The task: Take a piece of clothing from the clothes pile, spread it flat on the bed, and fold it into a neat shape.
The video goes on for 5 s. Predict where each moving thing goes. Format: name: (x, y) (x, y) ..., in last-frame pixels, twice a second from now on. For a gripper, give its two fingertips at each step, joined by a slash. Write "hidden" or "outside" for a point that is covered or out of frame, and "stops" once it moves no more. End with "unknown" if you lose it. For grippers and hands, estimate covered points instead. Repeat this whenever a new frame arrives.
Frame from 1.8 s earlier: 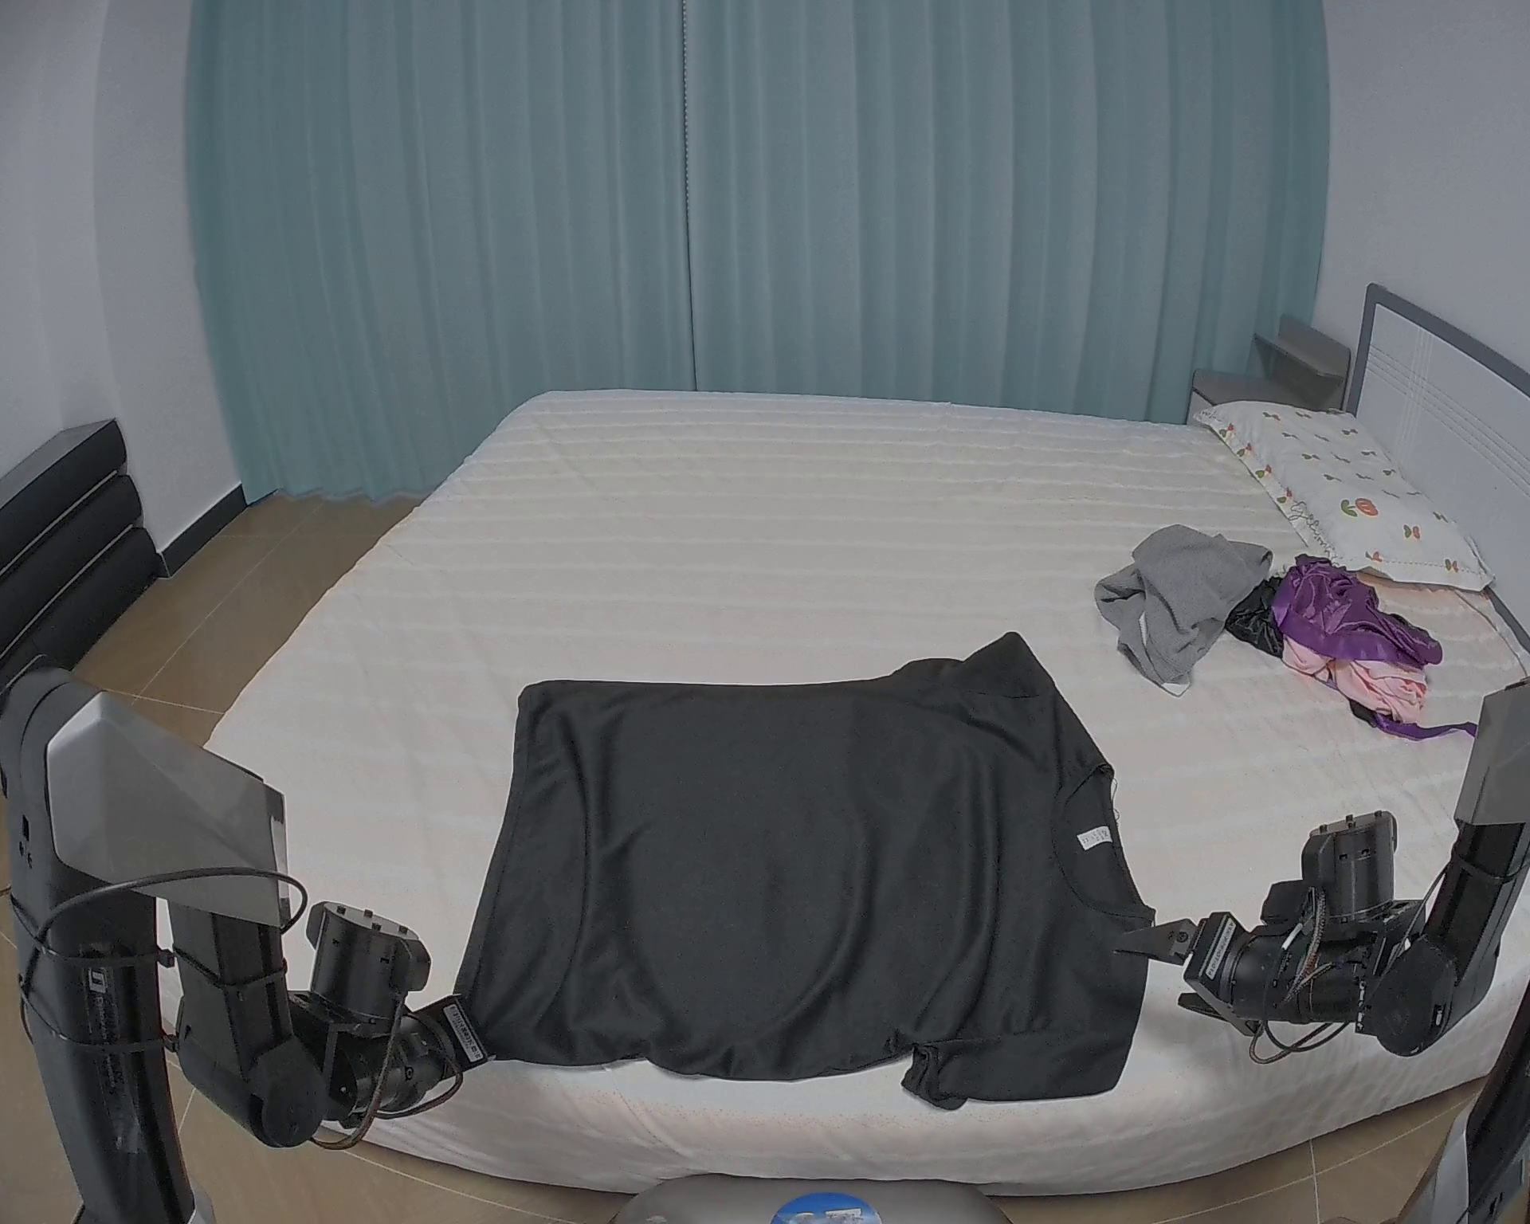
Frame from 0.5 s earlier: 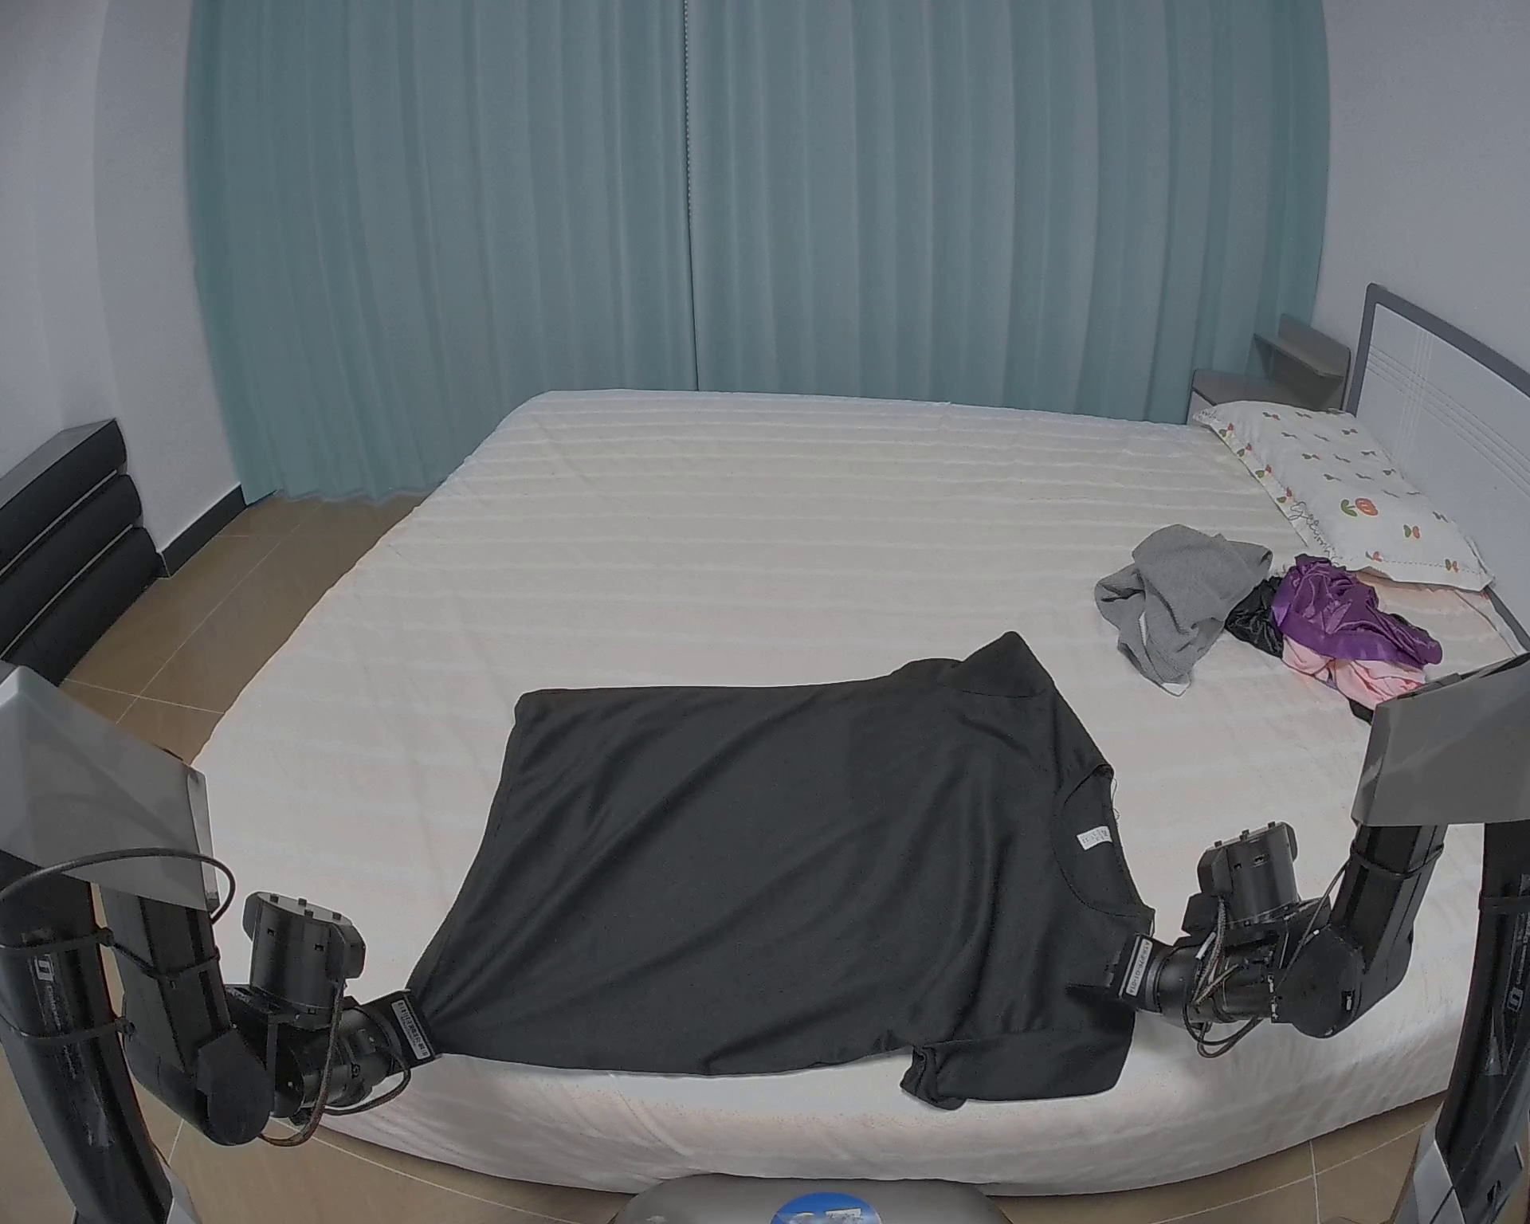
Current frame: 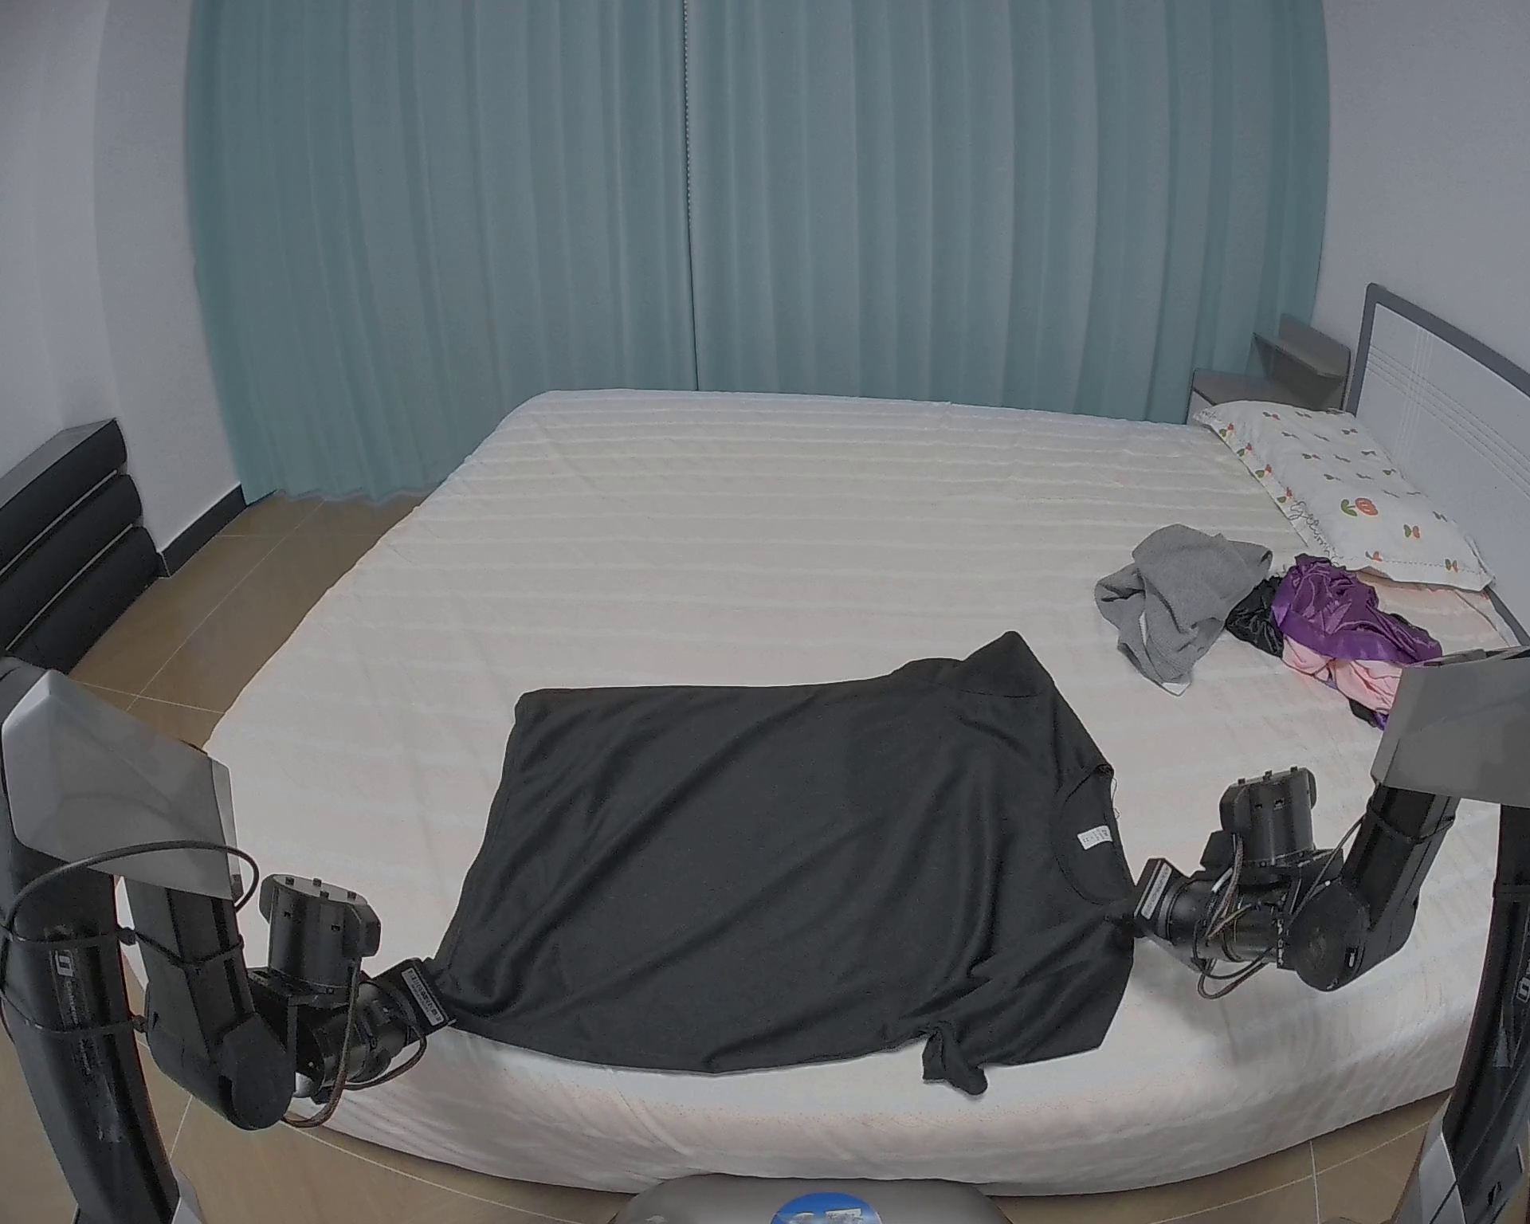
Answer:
black T-shirt: (808, 868) (803, 844) (799, 836) (799, 834) (799, 834) (799, 834) (808, 852) (820, 881) stops
robot's left gripper: (421, 1003)/(426, 1000) (430, 980)/(435, 977) (430, 989)/(435, 986) (430, 993)/(435, 990) (429, 996)/(434, 993) (429, 1002)/(434, 999) (423, 1019)/(428, 1016) (415, 1044)/(421, 1043) (420, 1054)/(426, 1052) stops
robot's right gripper: (1112, 916)/(1116, 918) (1102, 830)/(1106, 833) (1051, 795)/(1097, 831) (1044, 875)/(1113, 914) (1006, 929)/(1082, 958) (1037, 950)/(1044, 952) (1106, 982)/(1110, 983) (1158, 1078)/(1162, 1079) (1115, 1073)/(1188, 1076) (1101, 1000)/(1169, 1015) (1159, 1020)/(1163, 1021)

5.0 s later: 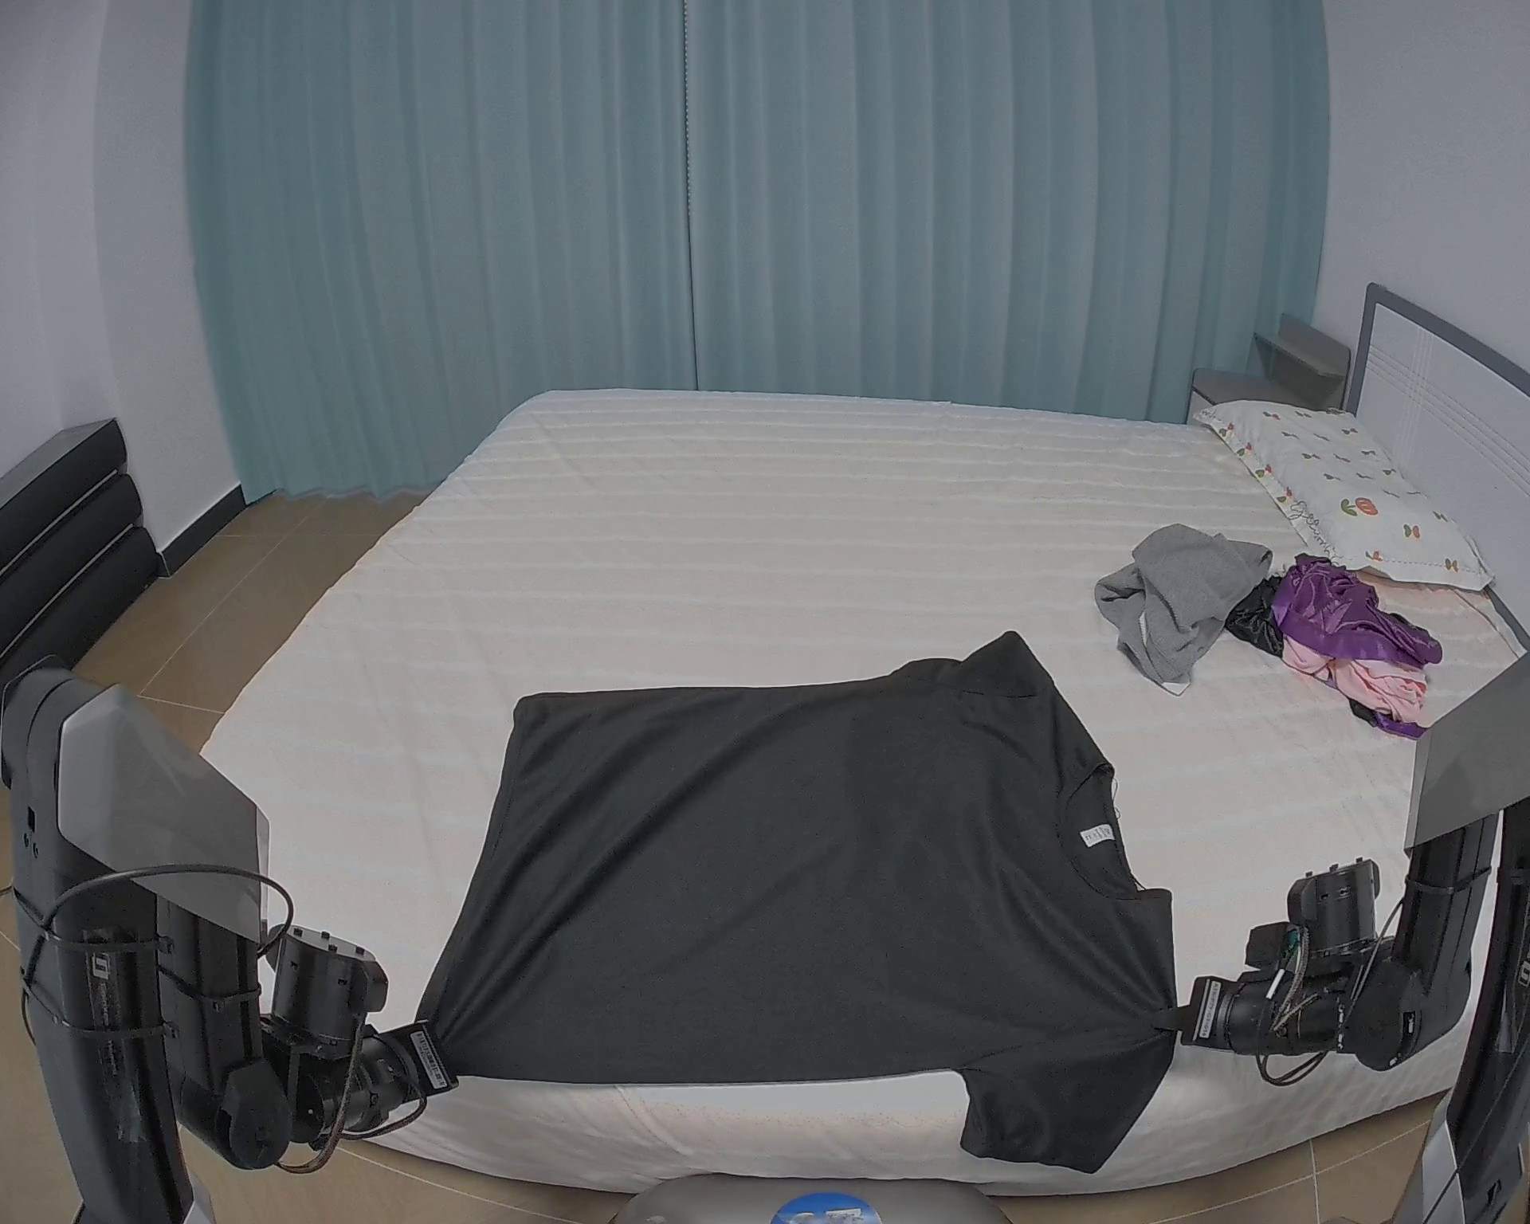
black T-shirt: (825, 887) (830, 899) (830, 899) (833, 900) (843, 902) (865, 908) (868, 937) stops
robot's left gripper: (421, 1058)/(426, 1056) (422, 1068)/(428, 1067) (384, 1070)/(478, 1041) (379, 1018)/(462, 973) (381, 1011)/(458, 959) (388, 1003)/(462, 946) (403, 999)/(479, 943) (442, 888)/(515, 824) (505, 733)/(572, 667) (542, 750)/(604, 693) (540, 754)/(601, 698)
robot's right gripper: (1159, 1020)/(1163, 1021) (1180, 1047)/(1185, 1048) (1144, 994)/(1210, 1015) (1151, 939)/(1206, 984) (1151, 943)/(1205, 989) (1152, 932)/(1204, 980) (1145, 934)/(1198, 980) (1144, 929)/(1195, 980) (1140, 932)/(1191, 983) stops

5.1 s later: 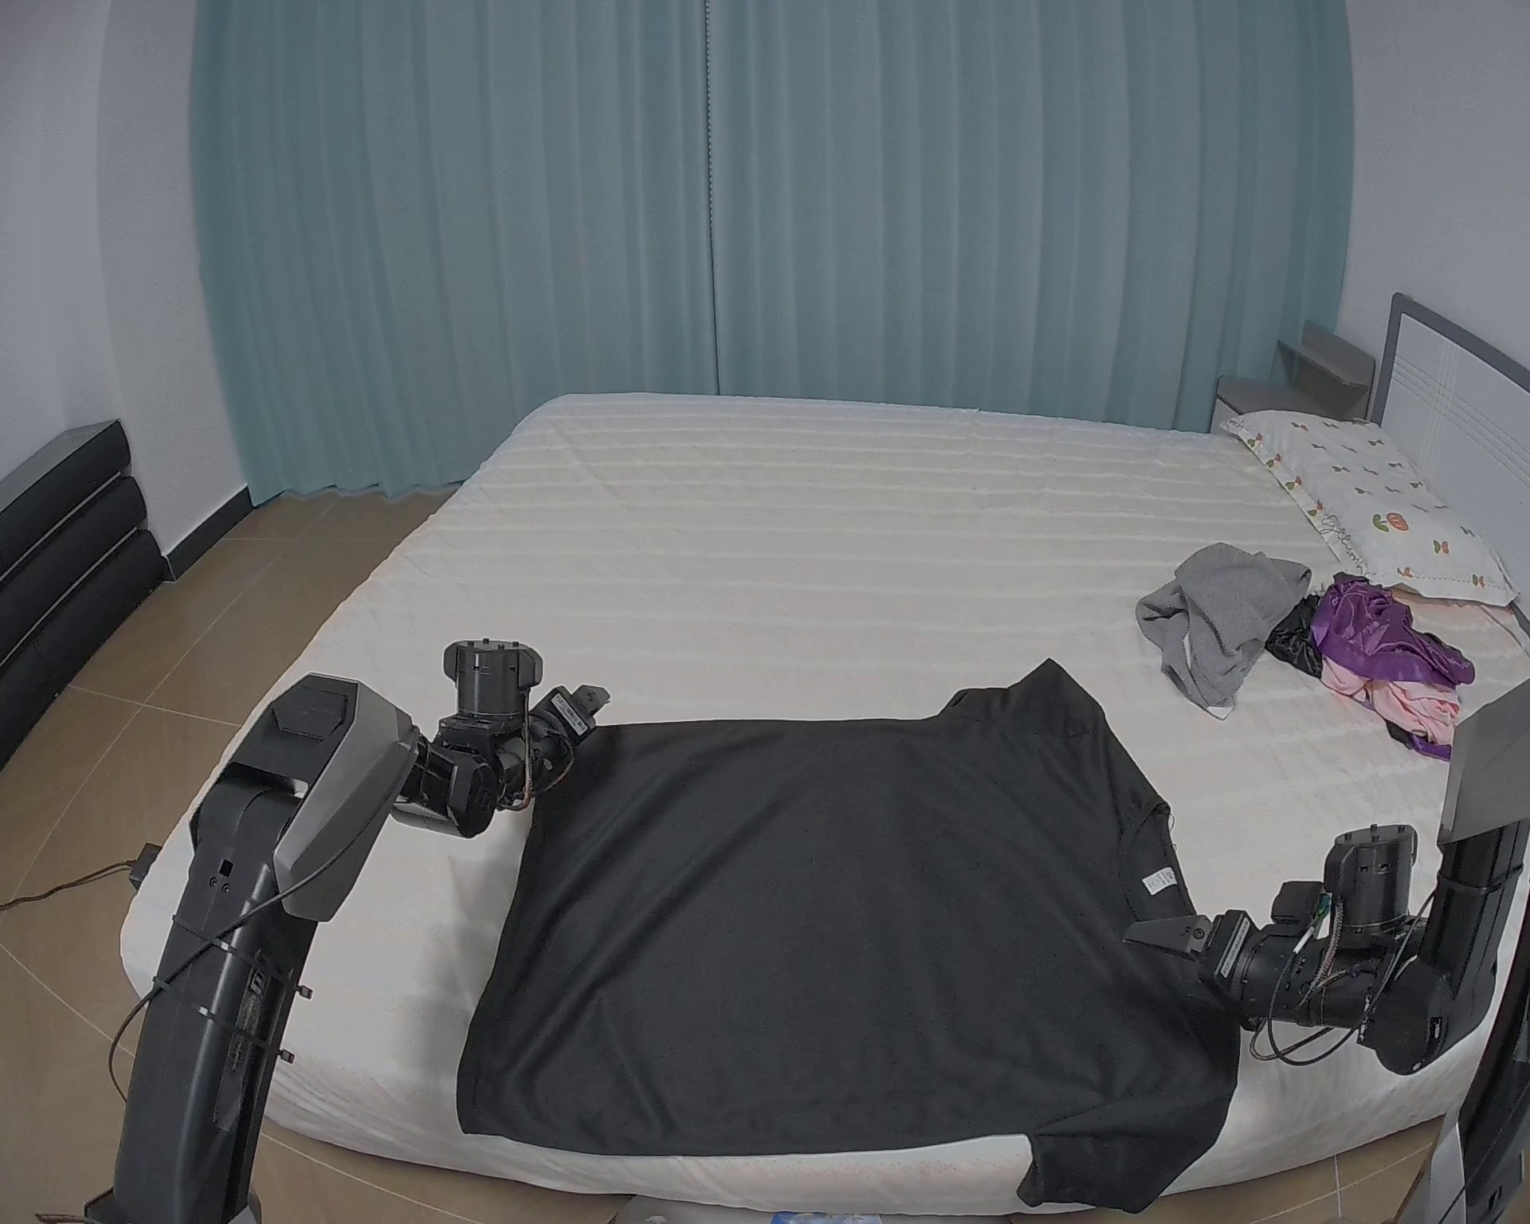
black T-shirt: (868, 937) (868, 937) (863, 932) (861, 930) (861, 930) (861, 928) (861, 914) (863, 885) (864, 896) (865, 906) (865, 911)
robot's left gripper: (540, 756)/(600, 700) (561, 723)/(565, 719) (541, 682)/(545, 678) (538, 673)/(542, 670) (540, 676)/(544, 672) (542, 677)/(545, 674) (539, 665)/(543, 661) (535, 653)/(539, 649) (542, 665)/(545, 662) (533, 699)/(565, 668) (502, 713)/(561, 654)
robot's right gripper: (1131, 935)/(1181, 987) (1124, 892)/(1174, 945) (1094, 749)/(1146, 806) (1062, 695)/(1120, 746) (1054, 692)/(1113, 738) (1093, 717)/(1098, 720) (1125, 671)/(1128, 673) (1148, 615)/(1151, 618) (1135, 642)/(1137, 645) (1117, 675)/(1134, 690) (1118, 667)/(1169, 721)

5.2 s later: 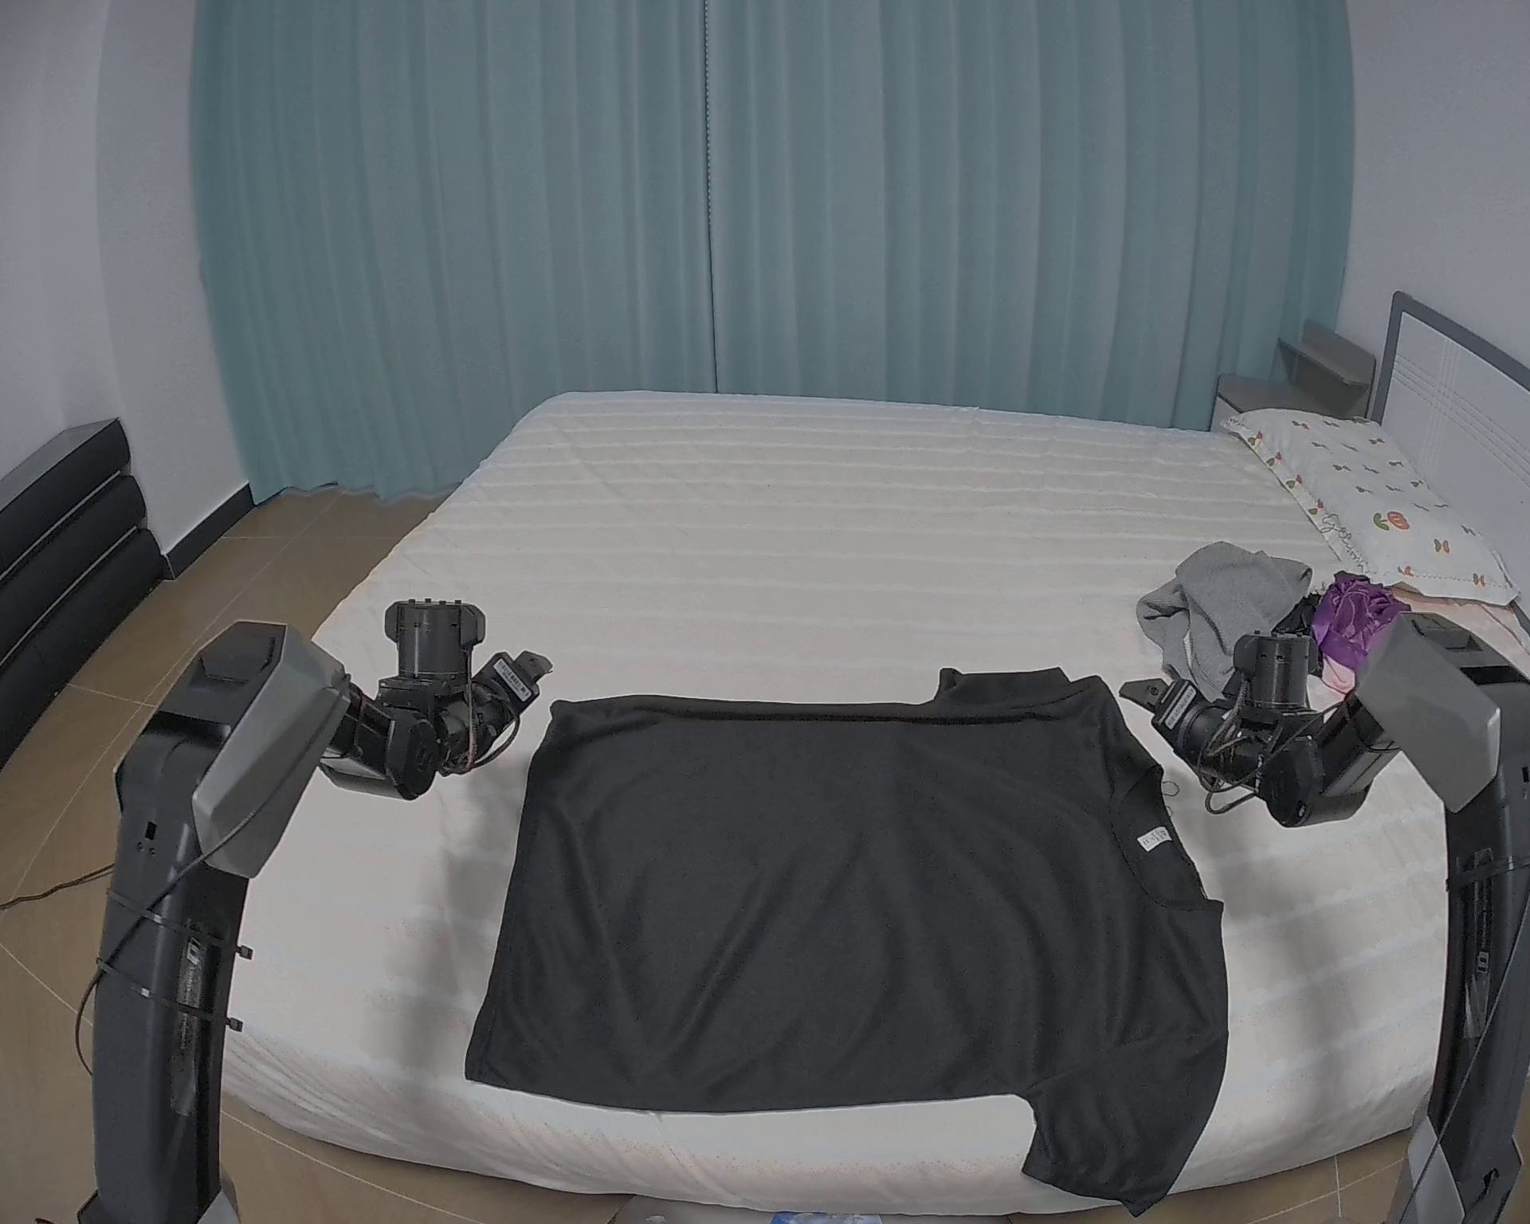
black T-shirt: (865, 911) (865, 911) (865, 911) (865, 898) (861, 878) (849, 880) (837, 883) stops
robot's left gripper: (485, 733)/(546, 671) (437, 827)/(505, 759) (420, 964)/(491, 889) (429, 999)/(497, 921) (437, 1004)/(502, 922) (439, 1007)/(504, 925) (420, 1039)/(496, 980) (408, 1043)/(491, 998) (413, 1035)/(499, 996) (445, 1028)/(450, 1026) (428, 1035)/(433, 1032)
robot's right gripper: (1128, 695)/(1178, 751) (1169, 774)/(1220, 838) (1187, 899)/(1236, 961) (1183, 925)/(1232, 986) (1181, 929)/(1231, 989) (1178, 932)/(1228, 991) (1175, 937)/(1225, 997) (1169, 942)/(1221, 1000) (1169, 943)/(1220, 1002) (1170, 941)/(1222, 999) (1156, 946)/(1214, 991)

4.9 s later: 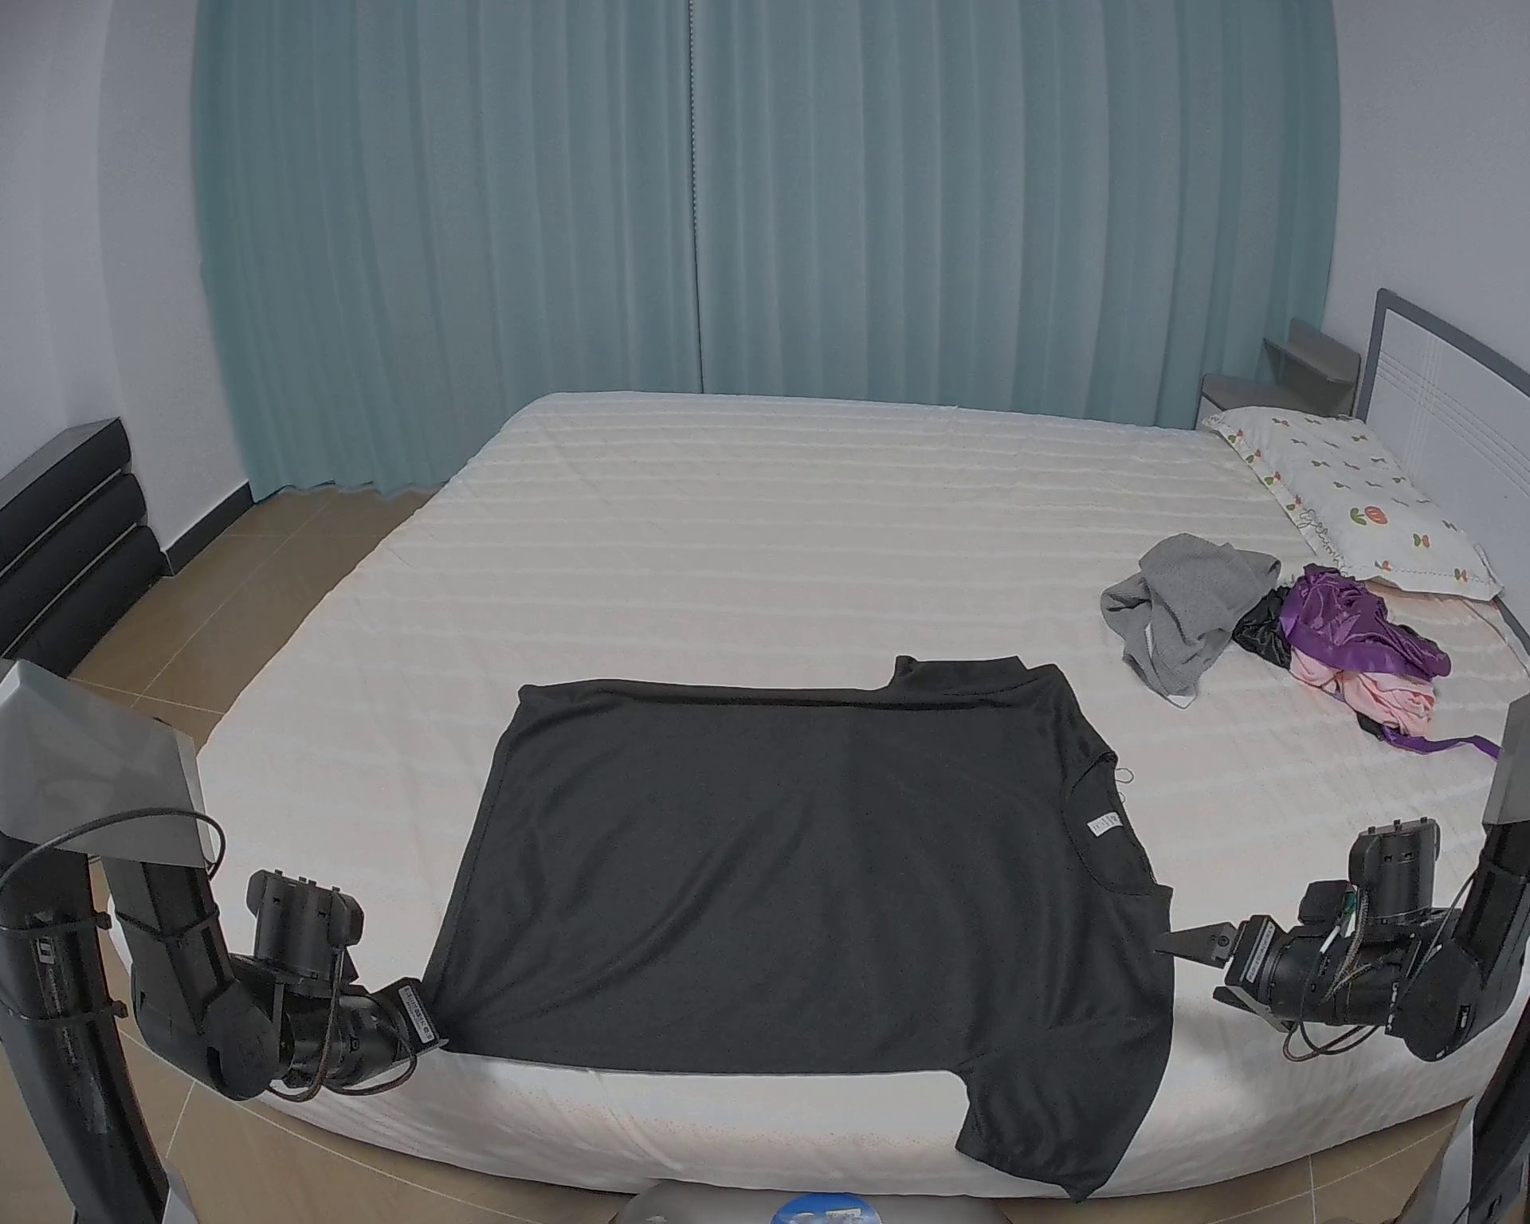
robot's left gripper: (429, 1033)/(434, 1031) (426, 1035)/(431, 1033) (427, 1036)/(432, 1033) (427, 1032)/(432, 1029) (427, 1032)/(432, 1029) (427, 1032)/(432, 1029) (425, 1028)/(430, 1026) (425, 1028)/(430, 1025) (420, 1018)/(425, 1015) (412, 1030)/(417, 1028) (405, 1060)/(410, 1059)
robot's right gripper: (1161, 945)/(1218, 993) (1136, 953)/(1195, 994) (1134, 958)/(1155, 970) (1145, 909)/(1149, 911) (1122, 885)/(1180, 919) (1120, 977)/(1184, 1000) (1077, 1045)/(1147, 1058) (1111, 1047)/(1118, 1049) (1144, 1037)/(1147, 1038) (1180, 1072)/(1184, 1072) (1197, 1101)/(1201, 1101)

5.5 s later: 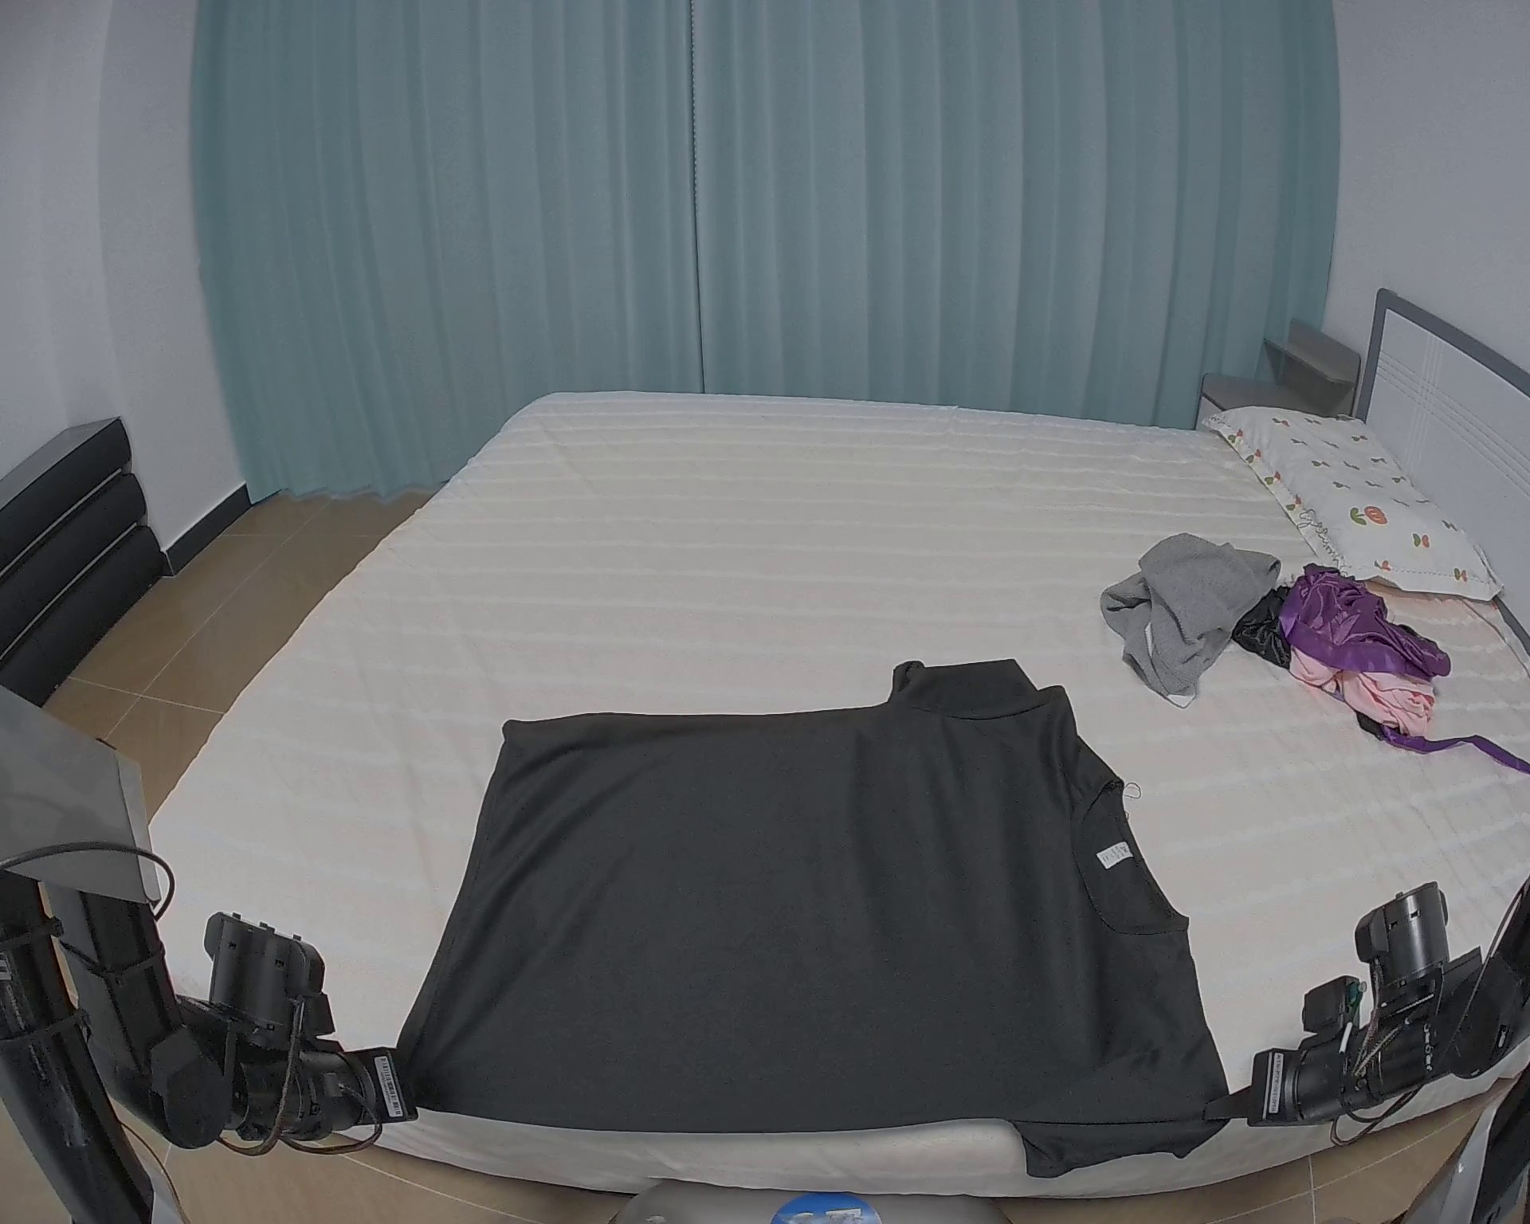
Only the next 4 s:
black T-shirt: (830, 923) (832, 933) (834, 943) (837, 954) (837, 932) (837, 911) stops
robot's left gripper: (400, 1090)/(405, 1090) (392, 1110)/(398, 1110) (375, 1142)/(381, 1143) (378, 1076)/(384, 1076) (379, 976)/(386, 975) (386, 963)/(392, 963) (407, 950)/(413, 949) (427, 946)/(432, 946) (439, 940)/(445, 939)
robot's right gripper: (1211, 1112)/(1215, 1112) (1225, 1137)/(1229, 1137) (1245, 1153)/(1249, 1153) (1249, 1095)/(1254, 1094) (1248, 1006)/(1252, 1005) (1237, 990)/(1242, 990) (1209, 962)/(1213, 963) (1187, 956)/(1191, 957) (1174, 931)/(1178, 932)

